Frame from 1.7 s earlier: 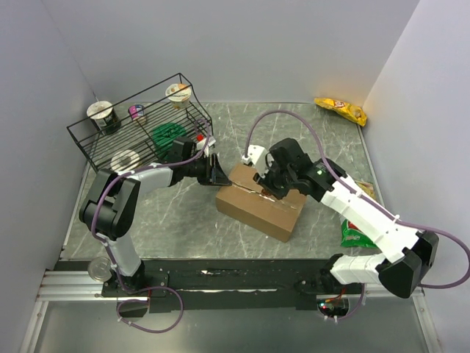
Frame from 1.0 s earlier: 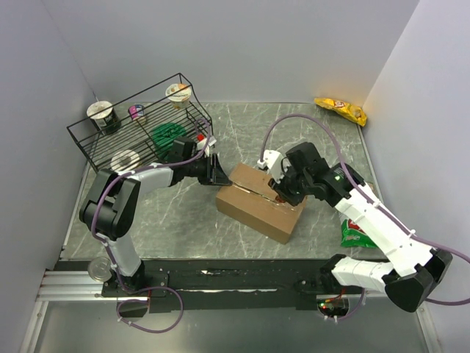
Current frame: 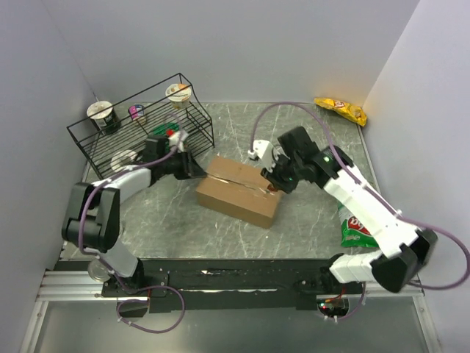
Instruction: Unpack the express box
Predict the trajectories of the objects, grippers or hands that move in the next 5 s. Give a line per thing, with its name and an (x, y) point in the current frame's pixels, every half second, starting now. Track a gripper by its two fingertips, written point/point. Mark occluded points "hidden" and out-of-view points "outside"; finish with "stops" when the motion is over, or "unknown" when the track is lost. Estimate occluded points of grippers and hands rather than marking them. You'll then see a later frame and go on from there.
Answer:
brown cardboard box: (239, 191) (228, 185) stops
red and black utility knife: (277, 185) (270, 175) (255, 167) (256, 171) (257, 175) (260, 178) (269, 181) (279, 185) (304, 202) (280, 168) (254, 158)
left gripper: (207, 176)/(205, 173) (206, 171)/(203, 168) (208, 178)/(203, 173) (208, 178)/(203, 173) (208, 178)/(203, 173) (208, 178)/(204, 173) (208, 178)/(204, 172) (209, 177)/(205, 172) (209, 176)/(205, 171) (210, 169)/(207, 162) (232, 160)/(232, 138)
right gripper: (273, 182)/(278, 188) (267, 173)/(271, 178) (253, 164)/(257, 169) (254, 168)/(258, 173) (253, 172)/(258, 177) (256, 175)/(261, 180) (265, 178)/(270, 183) (276, 182)/(280, 188) (302, 198)/(305, 204) (284, 165)/(286, 172) (258, 155)/(257, 161)

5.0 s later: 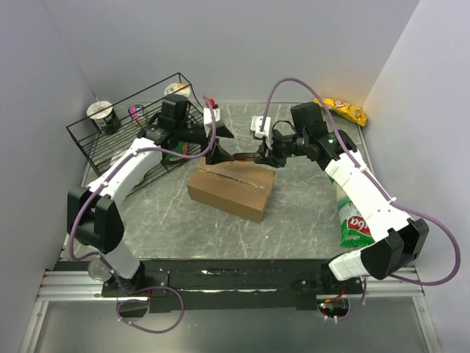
brown cardboard box: (231, 185) (231, 185) (231, 185) (231, 185) (231, 185) (231, 185) (231, 185) (231, 185) (233, 183) (241, 174) (242, 173)
red and black utility knife: (251, 157) (248, 155) (258, 154) (258, 149) (258, 145) (266, 142) (285, 144) (305, 145) (320, 149) stops
left gripper: (234, 159)/(234, 136) (240, 160)/(244, 153) (243, 160)/(245, 155) (245, 158)/(246, 153) (246, 155)/(248, 150) (243, 159)/(246, 154) (232, 177)/(236, 170) (221, 195)/(227, 186) (233, 194)/(241, 180) (248, 184)/(253, 146) (244, 172)/(238, 151)
right gripper: (256, 154)/(255, 160) (253, 152)/(253, 159) (266, 146)/(277, 155) (261, 145)/(270, 153) (257, 144)/(261, 151) (262, 143)/(264, 150) (283, 142)/(285, 149) (304, 142)/(307, 148) (318, 146)/(320, 152) (319, 144)/(322, 150) (321, 143)/(323, 149)

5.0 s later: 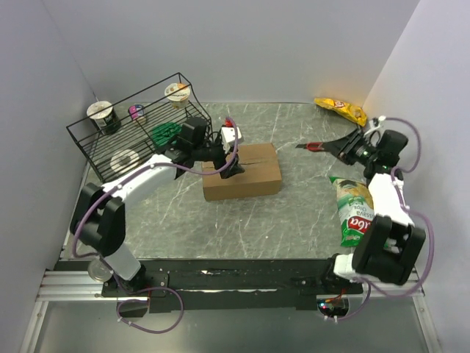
red and black utility knife: (316, 146) (308, 148) (305, 149) (299, 149) (297, 151) (298, 151) (300, 151) (299, 152) (298, 153) (299, 154) (300, 158)
left gripper: (244, 171)/(236, 152) (249, 177)/(246, 159) (252, 182)/(250, 166) (251, 182)/(250, 166) (251, 182)/(250, 166) (251, 182)/(250, 166) (251, 182)/(250, 166) (251, 182)/(250, 166) (251, 182)/(250, 166) (252, 181)/(251, 166) (253, 178)/(251, 164)
right gripper: (322, 143)/(323, 149) (315, 145)/(316, 151) (312, 146)/(313, 152) (307, 146)/(308, 152) (304, 148)/(305, 154) (304, 149)/(306, 154) (306, 148)/(308, 154) (305, 149)/(307, 155) (305, 150)/(306, 155) (305, 151)/(306, 157) (306, 155)/(307, 161)

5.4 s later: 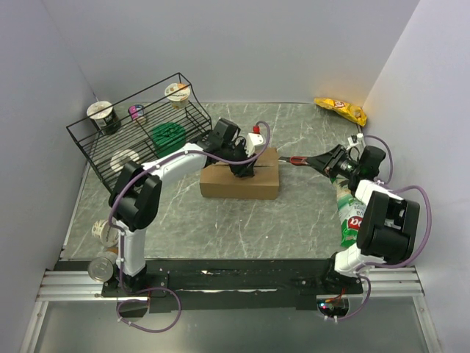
brown cardboard box: (239, 174) (236, 175) (234, 177) (239, 174) (242, 172) (244, 172) (246, 171) (243, 170) (236, 169) (231, 168) (231, 168)
left gripper: (253, 176)/(252, 163) (250, 182)/(250, 167) (258, 195)/(259, 179) (266, 187)/(267, 173) (271, 184)/(272, 170) (273, 183)/(274, 169) (275, 181)/(276, 167) (271, 180)/(272, 166) (263, 181)/(263, 168) (257, 182)/(257, 169) (257, 182)/(257, 169)
right gripper: (306, 158)/(307, 164) (304, 162)/(305, 168) (303, 163)/(304, 168) (305, 158)/(306, 164) (306, 156)/(307, 161) (307, 156)/(308, 162) (307, 158)/(307, 164) (306, 160)/(306, 166) (307, 159)/(306, 165) (302, 157)/(302, 163) (296, 156)/(295, 162)

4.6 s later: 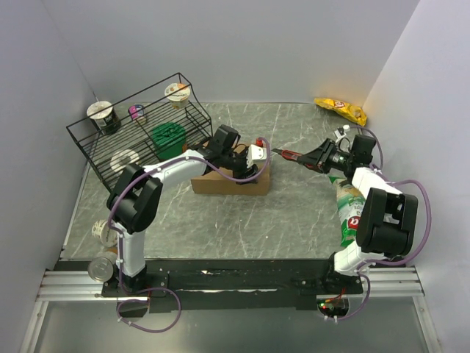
red and black utility knife: (295, 158) (294, 159) (295, 160) (295, 164) (296, 169) (298, 171) (298, 160) (295, 158) (295, 160) (294, 166) (292, 174)
right gripper: (298, 157)/(297, 162) (296, 157)/(296, 162) (297, 158)/(296, 164) (297, 162)/(296, 168) (298, 167)/(297, 173) (300, 169)/(300, 175) (300, 158)/(299, 164) (297, 155)/(296, 161) (297, 157)/(296, 163) (296, 164)/(294, 170) (295, 173)/(294, 179)

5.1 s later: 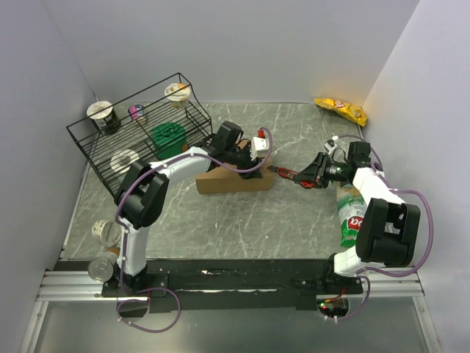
red and black utility knife: (292, 176) (295, 165) (296, 159) (294, 159) (293, 161) (295, 161) (295, 163) (295, 165) (295, 167) stops
right gripper: (295, 174)/(294, 180) (298, 164)/(297, 170) (299, 157)/(297, 163) (296, 158)/(295, 163) (296, 160)/(294, 165) (298, 160)/(297, 166) (298, 161)/(297, 167) (297, 164)/(295, 169) (298, 166)/(296, 172) (299, 168)/(297, 174) (300, 169)/(298, 175)

